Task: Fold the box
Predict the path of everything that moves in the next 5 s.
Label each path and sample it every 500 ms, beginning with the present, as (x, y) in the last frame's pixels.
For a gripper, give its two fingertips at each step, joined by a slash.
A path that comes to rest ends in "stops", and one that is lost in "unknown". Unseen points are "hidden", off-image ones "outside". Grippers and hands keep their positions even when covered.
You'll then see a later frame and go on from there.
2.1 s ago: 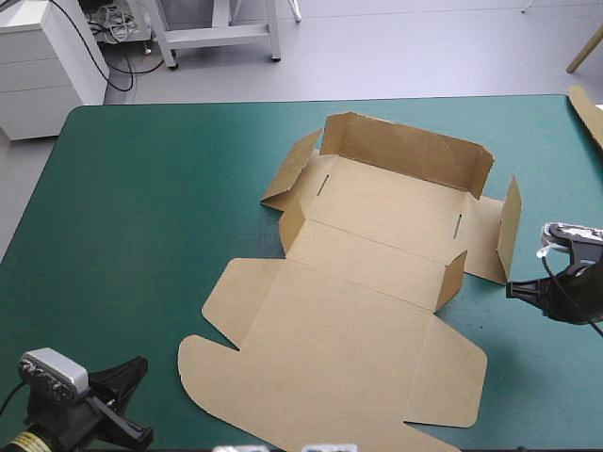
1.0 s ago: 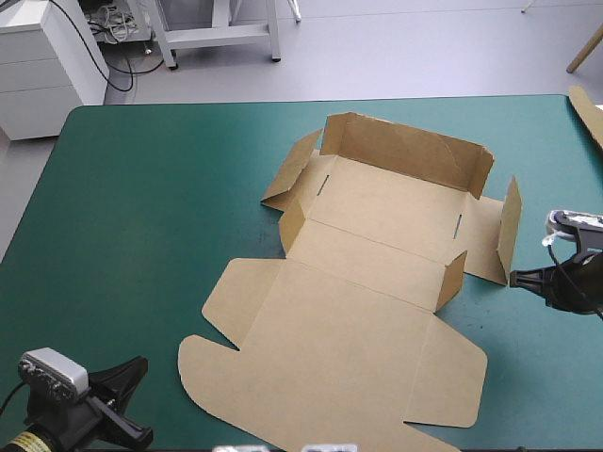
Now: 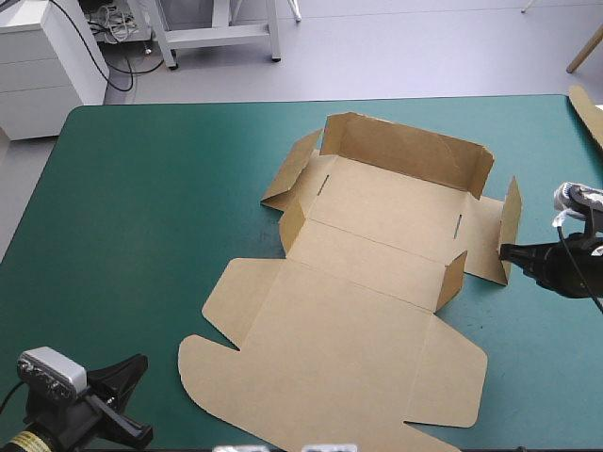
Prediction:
brown cardboard box: (355, 293) (355, 293) (355, 293) (355, 293) (355, 293) (355, 293) (355, 293) (358, 292) (374, 286) (385, 282) (352, 300)
right gripper: (527, 273)/(544, 282) (498, 276)/(517, 284) (471, 279)/(491, 287) (459, 274)/(480, 282) (451, 275)/(472, 279) (436, 277)/(460, 280) (441, 281)/(461, 284) (446, 283)/(453, 285) (445, 251)/(451, 252) (438, 223)/(444, 222) (384, 227)/(388, 225)

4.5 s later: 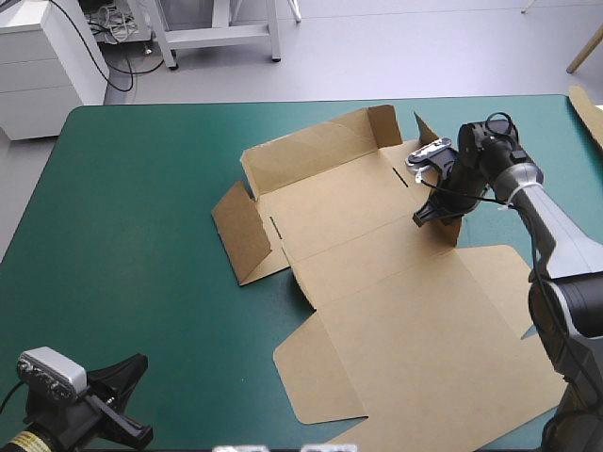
brown cardboard box: (388, 281) (355, 298) (322, 315) stops
right gripper: (443, 222)/(449, 222) (389, 227)/(393, 225) (336, 232)/(338, 227) (330, 233)/(332, 228) (325, 235)/(326, 230) (322, 227)/(325, 218) (323, 203)/(331, 187) (363, 177)/(371, 154) (441, 253)/(446, 233) (482, 334)/(487, 324) (484, 362)/(489, 357)

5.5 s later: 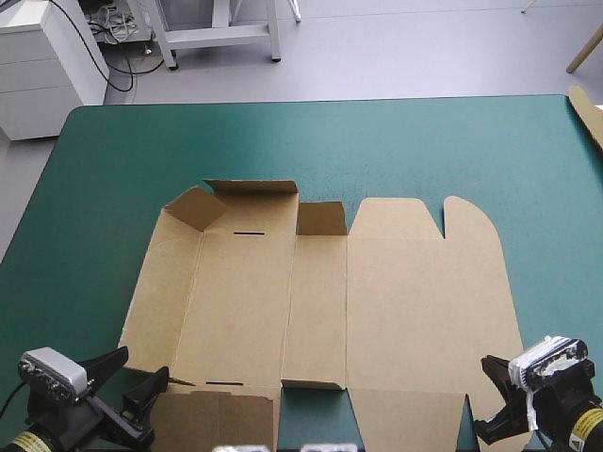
brown cardboard box: (325, 318) (325, 318) (325, 318) (325, 318) (325, 318) (325, 318) (325, 318) (327, 318) (327, 314) (326, 308) (328, 300)
left gripper: (125, 350)/(166, 371) (123, 325)/(164, 344) (129, 284)/(167, 303) (128, 262)/(158, 281) (122, 256)/(142, 274) (126, 264)/(142, 281) (143, 296)/(166, 310) (155, 314)/(168, 321) (170, 279)/(176, 284) (188, 218)/(193, 223) (212, 188)/(217, 194)

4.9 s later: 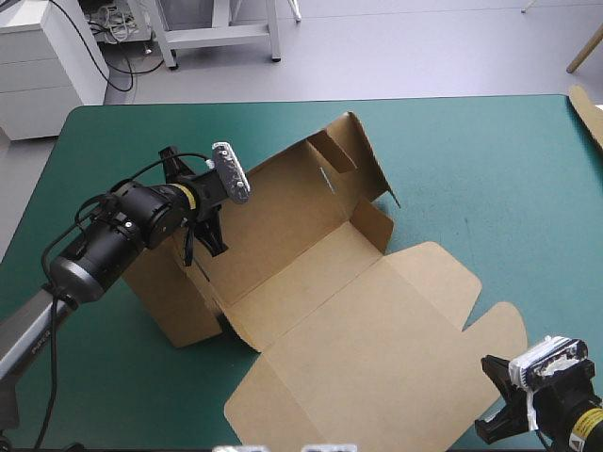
brown cardboard box: (328, 299) (330, 302) (320, 306) (316, 313) (315, 308) (316, 306) (318, 306) (330, 311) stops
left gripper: (204, 187)/(209, 193) (244, 191)/(248, 197) (257, 202)/(262, 207) (263, 207)/(268, 212) (263, 201)/(267, 206) (265, 196)/(269, 200) (267, 196)/(271, 200) (278, 200)/(282, 205) stops
right gripper: (483, 363)/(488, 357) (483, 363)/(488, 357) (483, 363)/(488, 357) (482, 361)/(486, 355) (481, 360)/(487, 354) (478, 361)/(492, 352) (474, 361)/(501, 347) (481, 350)/(511, 336) (476, 256)/(514, 245) (465, 208)/(500, 200) (452, 167)/(484, 162)

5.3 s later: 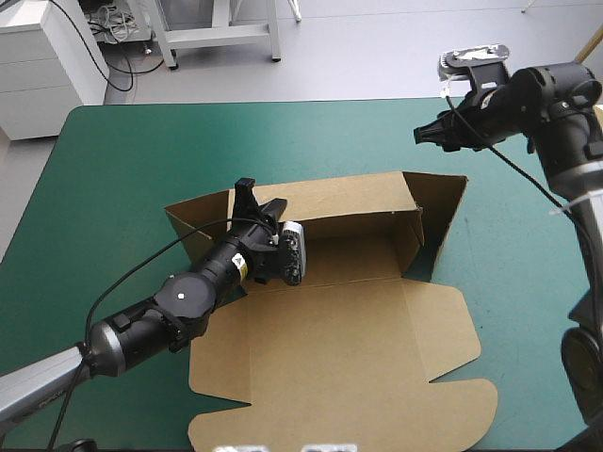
brown cardboard box: (332, 312) (329, 313) (325, 315) (322, 316) (319, 318) (320, 317) (320, 317) (313, 319) (302, 320) stops
right gripper: (446, 145)/(476, 142) (439, 162)/(467, 159) (432, 179)/(458, 176) (426, 196)/(449, 193) (431, 197)/(452, 195) (443, 190)/(456, 189) (443, 189)/(450, 188) (443, 206)/(450, 206) (448, 245)/(455, 244) (449, 282)/(457, 282) (415, 294)/(421, 292)

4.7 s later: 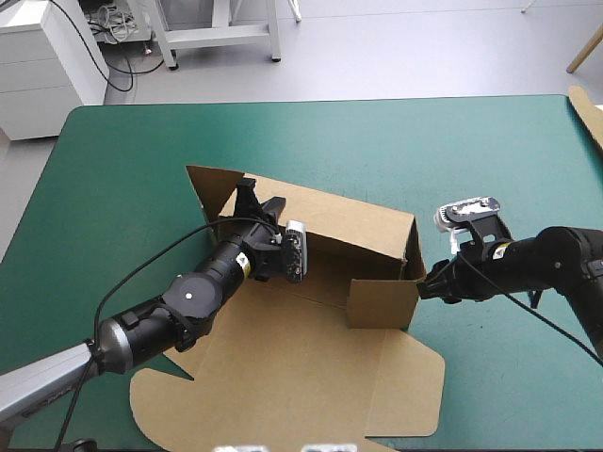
brown cardboard box: (298, 320) (297, 320) (297, 319) (297, 319) (298, 319) (300, 320) (317, 320) (325, 316) (344, 309) (357, 304) (361, 289)
left gripper: (278, 199)/(282, 203) (278, 199)/(282, 203) (278, 199)/(282, 203) (279, 199)/(282, 204) (280, 200)/(283, 204) (281, 195)/(281, 218) (288, 195)/(286, 235) (300, 215)/(304, 253) (308, 208)/(313, 253) (260, 186)/(282, 226) (179, 167)/(207, 187)
right gripper: (446, 299)/(453, 298) (392, 290)/(398, 287) (384, 280)/(389, 277) (384, 275)/(395, 273) (386, 276)/(397, 273) (390, 274)/(398, 272) (404, 259)/(411, 259) (406, 250)/(413, 249) (421, 230)/(427, 229) (426, 206)/(432, 205) (420, 187)/(426, 186)

